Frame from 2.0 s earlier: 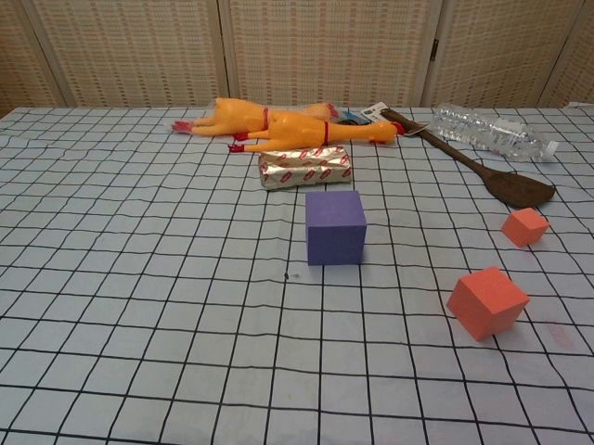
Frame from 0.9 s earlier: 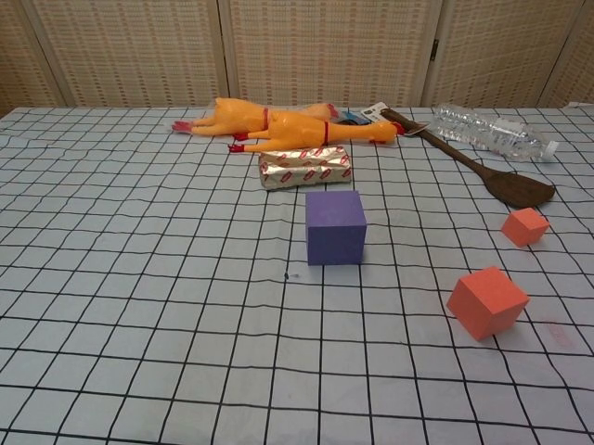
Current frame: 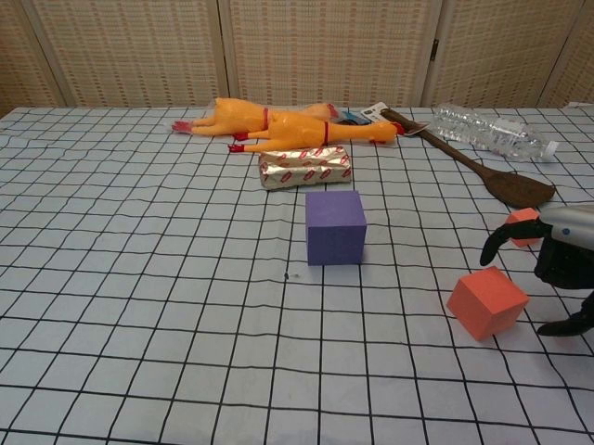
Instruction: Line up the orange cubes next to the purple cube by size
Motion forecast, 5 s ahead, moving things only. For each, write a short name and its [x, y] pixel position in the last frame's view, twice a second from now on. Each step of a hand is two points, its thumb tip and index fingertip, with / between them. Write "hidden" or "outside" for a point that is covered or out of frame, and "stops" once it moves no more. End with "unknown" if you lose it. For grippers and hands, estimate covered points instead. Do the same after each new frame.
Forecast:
larger orange cube: [487, 302] [496, 310] [486, 273] [455, 246] [428, 238] [413, 231] [404, 231] [399, 233] [398, 233] [401, 229] [400, 235]
robot hand: [539, 330]/[484, 263] [521, 330]/[486, 277] [500, 292]/[483, 243] [464, 265]/[459, 220] [435, 255]/[433, 213] [419, 249]/[418, 206] [409, 248]/[410, 206] [403, 248]/[404, 208] [403, 248]/[406, 208] [409, 245]/[407, 204] [416, 235]/[403, 188]

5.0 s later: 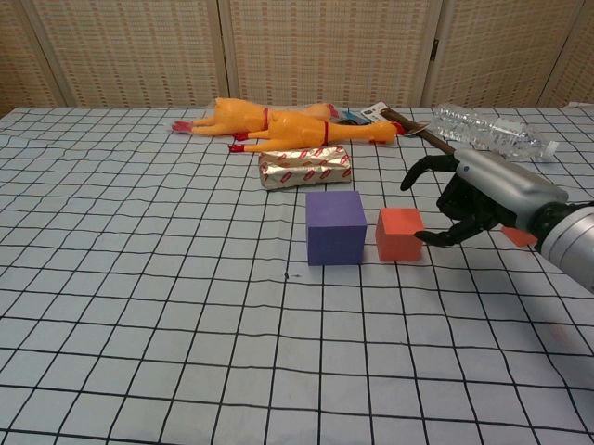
larger orange cube: [400, 235] [400, 235] [400, 235] [400, 235] [396, 235] [395, 235] [392, 234] [386, 234] [381, 234] [374, 236] [374, 236]
robot hand: [416, 235]/[403, 188] [440, 230]/[426, 200] [458, 234]/[448, 241] [446, 232]/[431, 246] [437, 229]/[420, 243] [437, 223]/[420, 237] [431, 220]/[417, 231] [421, 222]/[410, 230] [415, 222]/[403, 230] [410, 223]/[396, 235] [443, 198]/[427, 192]

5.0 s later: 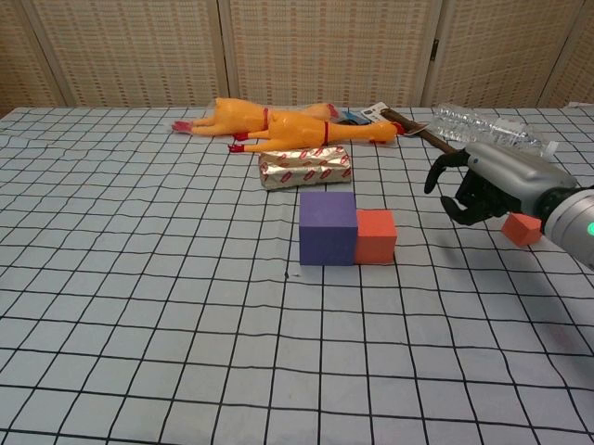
small orange cube: [525, 227] [525, 227] [525, 227] [525, 227] [526, 231] [506, 232] [464, 235] [440, 238] [429, 240] [422, 240] [418, 238]
robot hand: [443, 198]/[427, 192] [521, 224]/[500, 189] [542, 230]/[518, 190] [546, 237]/[525, 200] [536, 246]/[523, 214] [512, 245]/[505, 214] [468, 249]/[464, 218] [444, 252]/[442, 221] [432, 254]/[431, 223] [424, 253]/[424, 222] [420, 251]/[420, 220]

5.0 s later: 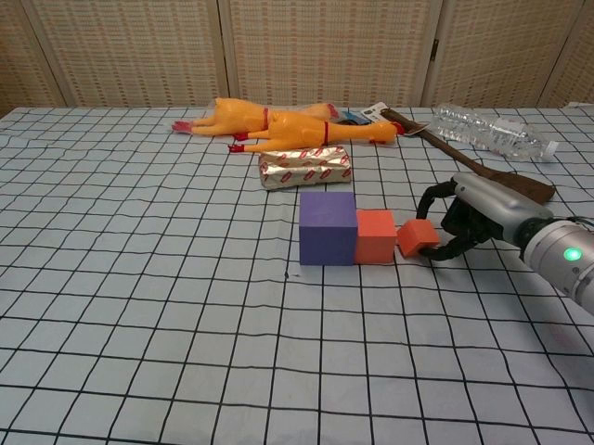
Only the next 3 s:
small orange cube: [418, 238] [413, 240] [413, 240] [413, 240] [413, 240] [410, 240] [406, 241]
robot hand: [420, 251]/[420, 220] [423, 255]/[412, 216] [440, 245]/[426, 204] [463, 213]/[449, 229] [456, 217]/[437, 237] [448, 223]/[428, 243] [444, 227]/[423, 247]

